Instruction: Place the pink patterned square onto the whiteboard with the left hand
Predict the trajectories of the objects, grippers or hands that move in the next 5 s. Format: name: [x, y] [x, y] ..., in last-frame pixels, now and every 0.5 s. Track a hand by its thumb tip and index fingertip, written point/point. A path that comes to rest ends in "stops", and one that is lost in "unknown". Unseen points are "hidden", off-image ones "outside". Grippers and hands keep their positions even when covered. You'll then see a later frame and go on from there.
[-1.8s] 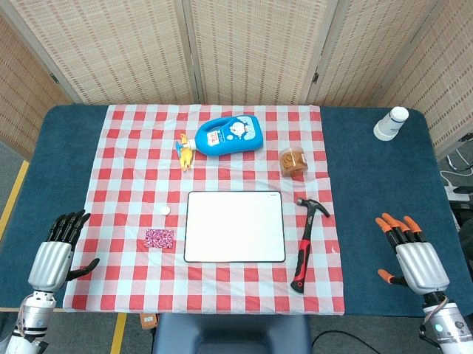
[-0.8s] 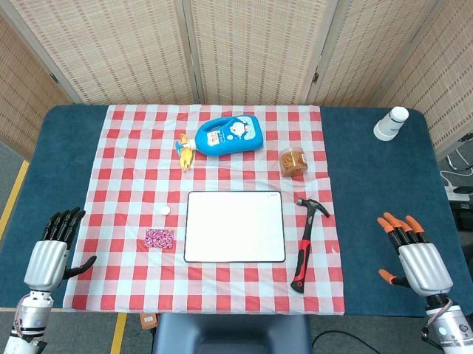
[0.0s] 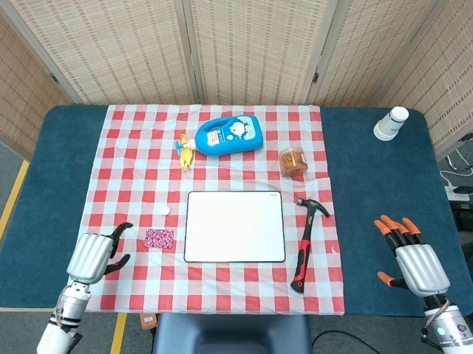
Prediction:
pink patterned square: [159, 238] [159, 238] [159, 238] [159, 238] [159, 238] [159, 238] [163, 236] [189, 233] [224, 228] [234, 221] [234, 223]
left robot hand: [129, 255]/[132, 225] [160, 254]/[166, 232] [160, 250]/[166, 225] [158, 249]/[163, 224] [157, 249]/[162, 225] [157, 249]/[161, 226] [159, 247]/[164, 224] [184, 243]/[190, 221] [219, 236]/[227, 214] [228, 228]/[236, 204] [204, 223]/[211, 196]
right robot hand: [378, 273]/[375, 221] [378, 272]/[375, 221] [380, 272]/[377, 220] [380, 272]/[378, 219] [380, 271]/[378, 219] [381, 271]/[379, 219] [381, 271]/[380, 218] [382, 270]/[381, 218] [385, 268]/[385, 216] stops

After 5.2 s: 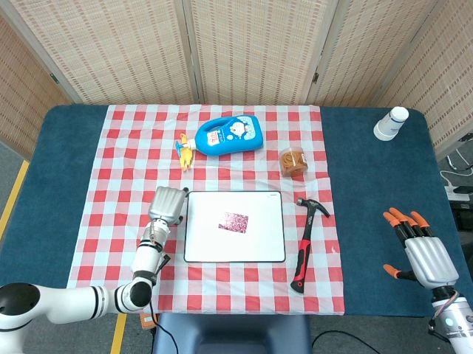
small round white magnet: hidden hidden [165, 210] [165, 210] [165, 210] [165, 210] [176, 210] [211, 217] hidden hidden hidden
left robot hand: [182, 218]/[187, 192] [172, 218]/[176, 195] [168, 218]/[171, 198] [164, 217]/[167, 199] [166, 216]/[169, 201] [166, 216]/[169, 201] [177, 216]/[181, 201] [214, 223]/[221, 206] [230, 225]/[235, 207] [236, 226]/[241, 208] [238, 227]/[244, 208]

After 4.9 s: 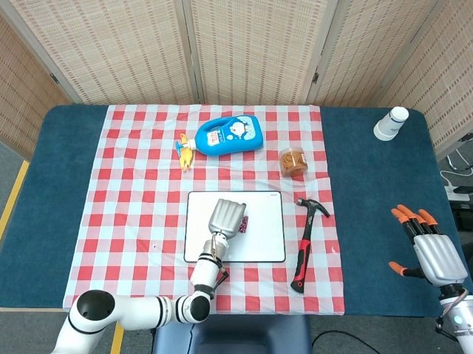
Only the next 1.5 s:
left robot hand: [238, 227]/[244, 209] [239, 227]/[245, 200] [210, 212]/[218, 182] [149, 237]/[150, 196]

